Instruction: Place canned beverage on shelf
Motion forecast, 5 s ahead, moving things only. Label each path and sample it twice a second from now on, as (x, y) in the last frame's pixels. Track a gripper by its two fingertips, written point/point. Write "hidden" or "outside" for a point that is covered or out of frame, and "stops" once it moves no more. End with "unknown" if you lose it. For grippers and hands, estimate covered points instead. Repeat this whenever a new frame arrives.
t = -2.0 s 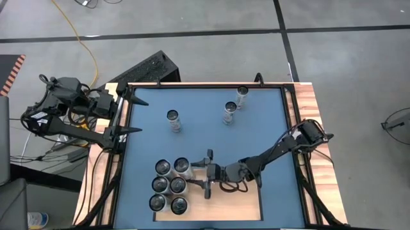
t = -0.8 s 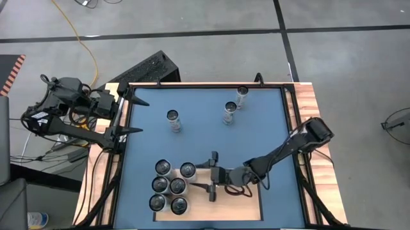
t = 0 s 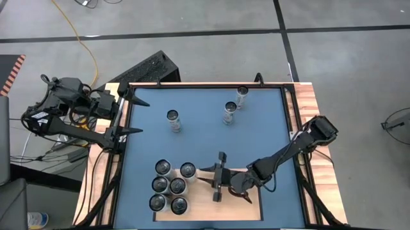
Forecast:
robot's right gripper: (198, 177)/(199, 170) (197, 175)/(197, 173) (195, 174)/(195, 172) (193, 173)/(193, 171) (192, 171)/(192, 170) (191, 171)/(191, 169) (194, 157)/(194, 155) (219, 125)/(228, 114) (221, 112)/(233, 103) (222, 113)/(233, 105) (225, 112)/(227, 111)

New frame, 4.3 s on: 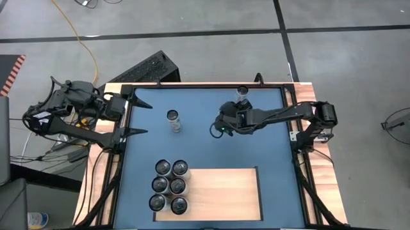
silver beverage can with dark lid: hidden hidden hidden (229, 111) (229, 112) hidden hidden (224, 104) (214, 84) (204, 100) (191, 118)
robot's right gripper: (221, 113)/(233, 105) (224, 113)/(230, 109) (226, 112)/(227, 111) (223, 114)/(233, 107) (225, 113)/(237, 106) (223, 112)/(236, 106) (223, 115)/(234, 109) (227, 114)/(230, 112) (229, 116)/(230, 116) (228, 120)/(234, 115) (219, 123)/(226, 114)

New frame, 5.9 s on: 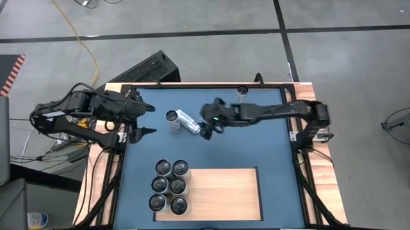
silver beverage can with dark lid: (188, 122) (188, 122) (188, 122) (188, 121) (187, 119) (179, 101) (187, 85) (200, 120) (197, 198) (213, 107) (239, 112)
robot's left gripper: (155, 111)/(156, 130) (159, 111)/(159, 130) (162, 109)/(163, 128) (161, 109)/(163, 128) (161, 109)/(163, 128) (167, 101)/(170, 122) (171, 100)/(174, 121) (177, 106)/(176, 128) (180, 117)/(177, 140) (178, 119)/(173, 144) (187, 115)/(185, 141)
robot's right gripper: (199, 123)/(204, 114) (192, 123)/(196, 114) (188, 127)/(193, 114) (189, 129)/(194, 117) (194, 126)/(198, 119) (182, 118)/(187, 111) (184, 99)/(189, 91) (202, 125)/(204, 110) (200, 190)/(201, 173) (207, 119)/(213, 102) (230, 125)/(227, 112)

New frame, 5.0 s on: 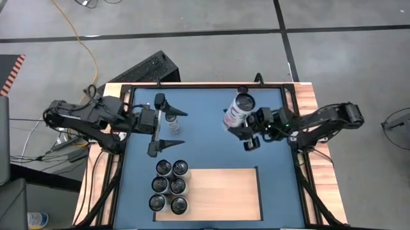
silver beverage can with dark lid: (239, 112) (226, 132) (218, 146) (219, 148) (221, 153) (224, 156) (224, 156) (221, 155) (219, 155) (213, 155) (209, 153)
robot's left gripper: (187, 115)/(185, 141) (209, 126)/(208, 150) (207, 141)/(197, 166) (209, 132)/(203, 157) (211, 129)/(208, 152) (213, 143)/(201, 165) (214, 142)/(202, 165) (220, 147)/(207, 169) (220, 147)/(206, 169) (218, 150)/(203, 172) (217, 153)/(201, 174)
robot's right gripper: (230, 125)/(227, 112) (220, 154)/(211, 143) (217, 157)/(208, 146) (217, 159)/(208, 148) (218, 163)/(209, 152) (228, 170)/(217, 160) (222, 167)/(212, 157) (218, 164)/(209, 153) (218, 164)/(208, 153) (215, 163)/(206, 152) (213, 162)/(204, 152)

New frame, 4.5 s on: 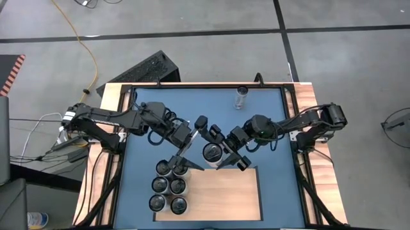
silver beverage can with dark lid: (213, 155) (209, 153) (206, 152) (205, 153) (205, 153) (201, 140) (201, 134) stops
robot's left gripper: (218, 150)/(203, 172) (217, 153)/(201, 174) (217, 151)/(201, 172) (216, 153)/(204, 169) (215, 152)/(206, 166) (210, 137)/(205, 152) (209, 130)/(207, 144) stops
robot's right gripper: (215, 163)/(206, 152) (213, 162)/(204, 152) (209, 160)/(201, 150) (209, 161)/(201, 150) (208, 163)/(199, 150) (209, 148)/(205, 135) (220, 138)/(220, 121) (216, 137)/(218, 117) (195, 148)/(196, 124) (196, 147)/(196, 126) (195, 144)/(195, 128)

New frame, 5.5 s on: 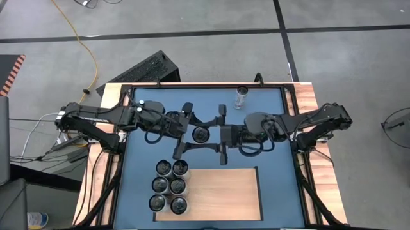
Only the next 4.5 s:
silver beverage can with dark lid: (201, 135) (211, 128) (207, 163) (203, 194) (202, 202) stops
robot's left gripper: (209, 129)/(206, 147) (192, 126)/(188, 145) (162, 107)/(157, 127) (156, 104)/(151, 124) stops
robot's right gripper: (195, 141)/(195, 127) (205, 136)/(206, 123) (199, 181)/(200, 167) (197, 201)/(199, 187) (195, 212)/(195, 198) (196, 215)/(195, 200) (196, 215)/(195, 200) (197, 213)/(196, 197) stops

